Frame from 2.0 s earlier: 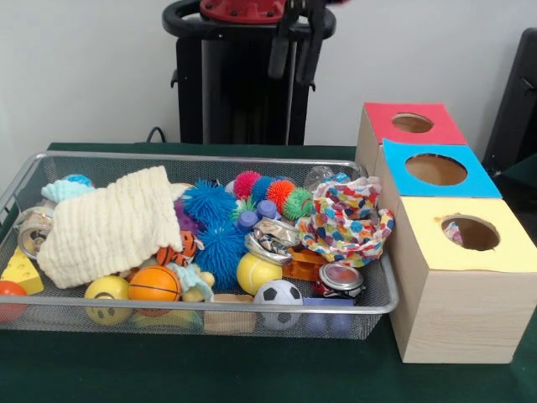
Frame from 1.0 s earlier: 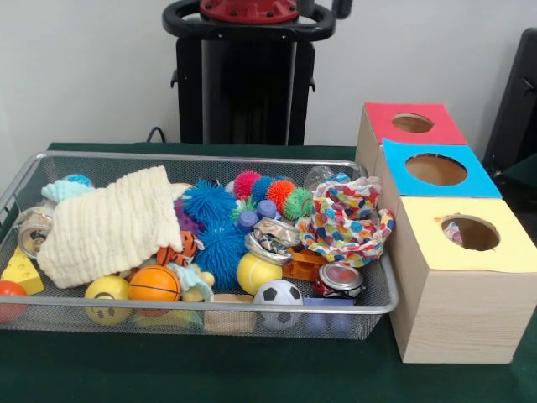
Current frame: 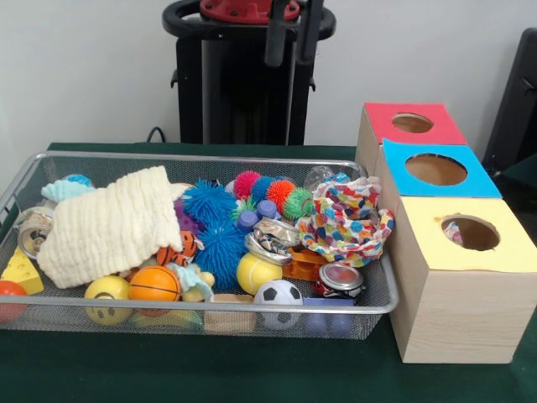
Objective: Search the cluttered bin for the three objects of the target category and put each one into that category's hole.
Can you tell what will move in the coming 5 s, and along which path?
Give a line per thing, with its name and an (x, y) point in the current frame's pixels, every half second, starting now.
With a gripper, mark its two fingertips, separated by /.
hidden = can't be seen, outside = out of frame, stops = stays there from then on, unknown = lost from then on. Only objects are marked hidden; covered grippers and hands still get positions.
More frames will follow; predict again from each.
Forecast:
gripper: (292, 58)/(266, 59) (254, 111)/(233, 106) (275, 151)/(251, 143) (308, 206)/(280, 195) (363, 263)/(329, 249) (399, 289)/(363, 274) (401, 289)/(365, 275) (378, 253)/(342, 240) (348, 224)/(315, 212) (340, 212)/(309, 200) (310, 209)/(284, 196)

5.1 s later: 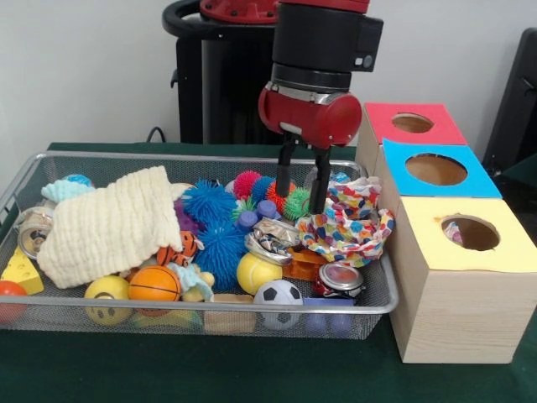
crumpled polka-dot paper: (347, 222) (347, 222) (347, 222) (347, 222) (346, 224) (343, 230) (340, 240) (339, 242) (335, 229) (333, 199) (338, 167)
crushed clear plastic bottle: (331, 183) (331, 183) (331, 183) (331, 183) (331, 184) (331, 186) hidden hidden hidden hidden (340, 194)
gripper: (305, 207)/(279, 194) (288, 203)/(263, 190) (293, 201)/(268, 190) (326, 203)/(300, 193) (353, 209)/(326, 199) (346, 237)/(321, 226) (334, 258)/(311, 247) (320, 260)/(316, 258) (320, 248)/(320, 248) (308, 216)/(308, 216) (312, 173)/(312, 173)

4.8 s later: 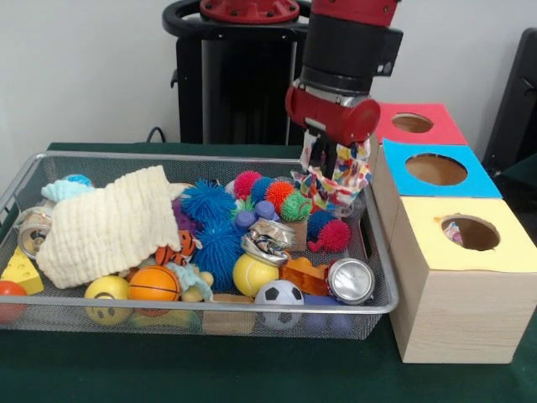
crumpled polka-dot paper: (334, 173) (344, 158) (412, 159) (487, 171) (502, 183) (502, 204) (490, 218) (485, 223) (485, 223) (484, 223) (477, 223)
gripper: (310, 184)/(310, 184) (318, 168)/(318, 168) (390, 175)/(390, 175) (460, 188)/(460, 188) (484, 198)/(484, 198) (480, 221)/(480, 221) (459, 243)/(459, 243) (460, 244)/(460, 244) (460, 244)/(460, 244) (459, 244)/(459, 244) (453, 240)/(453, 240)

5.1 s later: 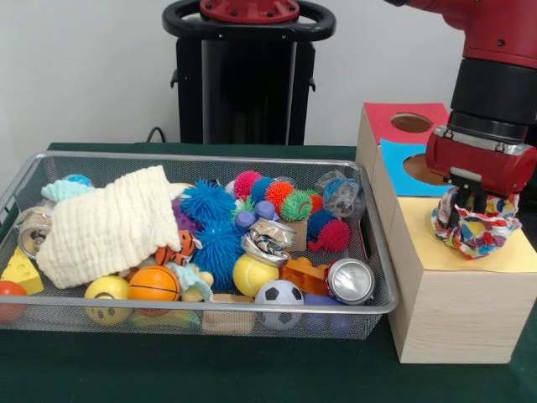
crumpled polka-dot paper: (476, 222) (475, 222) (474, 222) (474, 223) (476, 224) (487, 233) stops
gripper: (451, 240)/(451, 240) (449, 240)/(449, 240) (448, 239)/(448, 239) (448, 241)/(448, 241) (449, 243)/(449, 243) (475, 255)/(441, 243) (475, 255)/(441, 243) (475, 255)/(441, 243) (459, 248)/(457, 247) stops

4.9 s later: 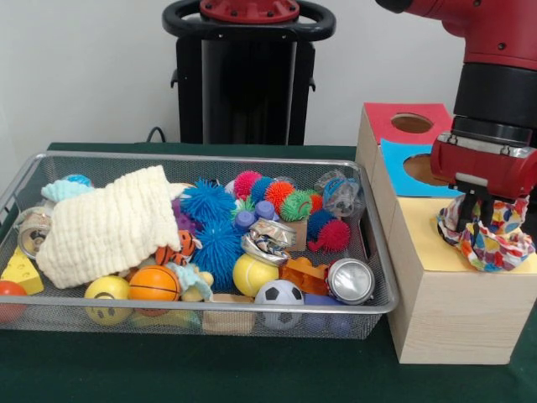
crumpled polka-dot paper: (487, 233) (487, 233) (487, 233) (487, 233) (487, 233) (486, 233) (486, 233) (484, 232) (469, 213) (442, 188) (428, 166)
gripper: (457, 248)/(457, 248) (457, 248)/(457, 248) (457, 248)/(457, 248) (457, 248)/(457, 248) (457, 248)/(457, 248) (457, 247)/(457, 247) (456, 247)/(456, 247) (455, 246)/(455, 246) (439, 226)/(439, 226) (403, 188)/(403, 188) (397, 156)/(397, 156)

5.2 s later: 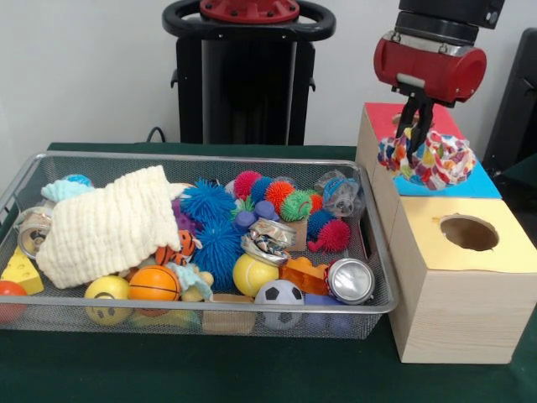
crumpled polka-dot paper: (428, 160) (433, 163) (436, 170) (445, 178) (453, 181) (458, 189) (462, 192) (464, 193) (488, 204) (501, 201) (507, 187)
gripper: (396, 153)/(396, 153) (400, 155)/(400, 155) (409, 165)/(409, 165) (417, 177)/(417, 177) (425, 182)/(425, 182) (433, 193)/(433, 193) (437, 197)/(437, 197) (438, 197)/(438, 197) (463, 207)/(463, 207) (484, 202)/(484, 202) (502, 186)/(502, 186)

